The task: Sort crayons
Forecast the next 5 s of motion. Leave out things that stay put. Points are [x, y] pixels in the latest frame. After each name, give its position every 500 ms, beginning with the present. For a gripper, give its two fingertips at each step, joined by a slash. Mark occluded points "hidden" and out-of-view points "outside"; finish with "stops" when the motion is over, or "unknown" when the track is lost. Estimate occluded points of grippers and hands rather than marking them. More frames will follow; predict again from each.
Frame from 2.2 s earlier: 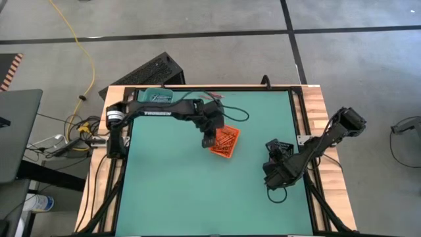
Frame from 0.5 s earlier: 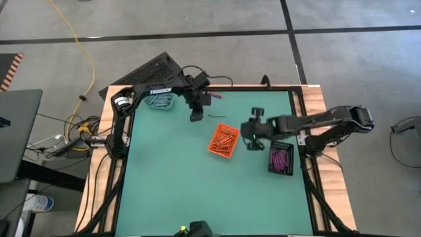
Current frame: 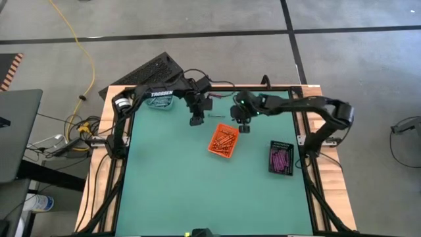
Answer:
robot's left gripper: [204, 118]/[204, 122] [206, 128]/[205, 132] [206, 130]/[205, 134] [204, 131]/[203, 135] [200, 127]/[199, 132] [188, 124]/[187, 129] [203, 116]/[203, 122] [210, 119]/[209, 125] [208, 118]/[208, 124] [208, 123]/[208, 123] [203, 118]/[203, 119]
robot's right gripper: [232, 121]/[232, 116] [227, 119]/[226, 113] [223, 118]/[222, 112] [223, 117]/[223, 117] [223, 116]/[223, 116] [223, 113]/[223, 113] [224, 116]/[224, 116] [222, 119]/[222, 119] [219, 122]/[219, 122] [218, 123]/[218, 123] [221, 126]/[221, 120]

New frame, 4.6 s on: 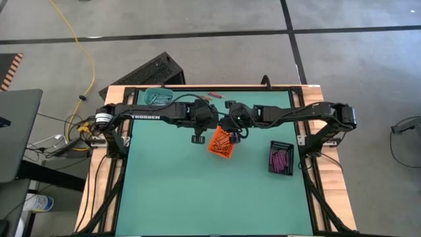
robot's left gripper: [208, 122]/[207, 123] [200, 117]/[200, 117] [198, 116]/[198, 116] [190, 110]/[190, 110] [165, 102]/[165, 103] [158, 99]/[158, 100] [153, 93]/[153, 93] [151, 89]/[152, 94] [173, 104]/[175, 110] [201, 129]/[201, 136] [205, 147]/[205, 155]
robot's right gripper: [218, 123]/[218, 123] [223, 127]/[223, 119] [228, 122]/[229, 113] [232, 114]/[235, 106] [239, 115]/[242, 107] [238, 113]/[240, 105] [237, 110]/[240, 102] [234, 110]/[236, 102] [228, 104]/[230, 98] [225, 98]/[226, 94] [221, 96]/[222, 92]

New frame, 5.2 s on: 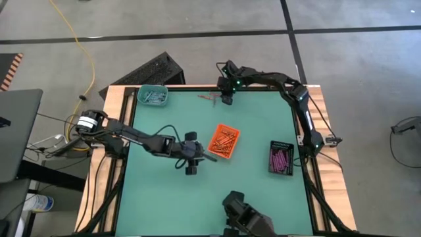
red-orange crayon: [216, 95] [217, 94] [218, 96] [225, 104] [226, 126] [225, 134] stops
robot's right gripper: [221, 97]/[222, 93] [222, 98]/[222, 97] [223, 98]/[223, 98] [228, 102]/[228, 102] [231, 124]/[231, 124] [234, 134]/[233, 133] [240, 133]/[237, 126] [258, 119]/[255, 113] [268, 114]/[265, 110] [269, 112]/[266, 107] [269, 116]/[266, 112]

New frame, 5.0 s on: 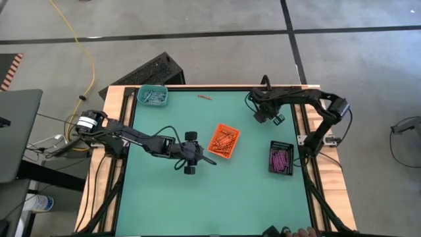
robot's left gripper: [204, 150]/[204, 157] [204, 150]/[204, 157] [204, 150]/[204, 157] [204, 150]/[204, 157] [205, 149]/[204, 157] [205, 148]/[204, 155] [207, 146]/[206, 153] [207, 146]/[207, 153] [207, 140]/[206, 148] [207, 117]/[207, 124] [196, 92]/[197, 98]
robot's right gripper: [269, 116]/[266, 112] [266, 116]/[266, 116] [264, 118]/[264, 118] [269, 128]/[269, 128] [277, 138]/[277, 138] [280, 149]/[280, 149] [289, 153]/[288, 152] [291, 153]/[288, 150] [277, 152]/[275, 149] [252, 154]/[251, 150] [247, 155]/[247, 151]

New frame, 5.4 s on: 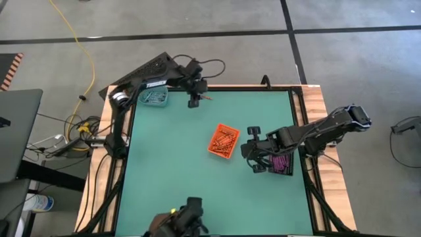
orange crayon: [205, 97] [205, 97] [204, 97] [204, 97] [206, 102] [215, 120] hidden hidden [223, 139] stops
robot's left gripper: [203, 94]/[202, 99] [204, 95]/[204, 100] [201, 97]/[201, 101] [200, 101]/[200, 102] [201, 101]/[201, 101] [214, 120]/[214, 120] [229, 143]/[229, 143] [228, 147]/[228, 147] [223, 140]/[223, 140] [220, 138]/[222, 142] [214, 135]/[215, 141]
robot's right gripper: [244, 154]/[244, 149] [244, 154]/[244, 150] [244, 154]/[244, 150] [244, 154]/[244, 150] [244, 151]/[243, 147] [256, 149]/[256, 145] [268, 161]/[268, 156] [270, 166]/[271, 162] [269, 164]/[270, 160] stops

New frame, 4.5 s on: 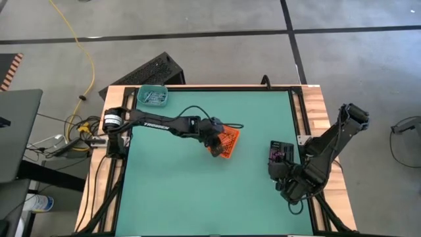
robot's left gripper: [220, 138]/[222, 142] [214, 135]/[215, 141] [190, 137]/[192, 143] [182, 147]/[183, 153] [177, 144]/[177, 150] [173, 136]/[173, 142] [164, 133]/[164, 138] [162, 134]/[162, 139] [162, 134]/[162, 140] [162, 140]/[162, 145] [161, 139]/[162, 144]
robot's right gripper: [269, 162]/[269, 158] [268, 162]/[268, 157] [265, 154]/[265, 150] [255, 145]/[256, 140] [250, 125]/[251, 121] [255, 120]/[256, 116] [262, 122]/[263, 118] [267, 124]/[268, 120] [264, 132]/[264, 129] [263, 140]/[263, 137] [263, 140]/[262, 137]

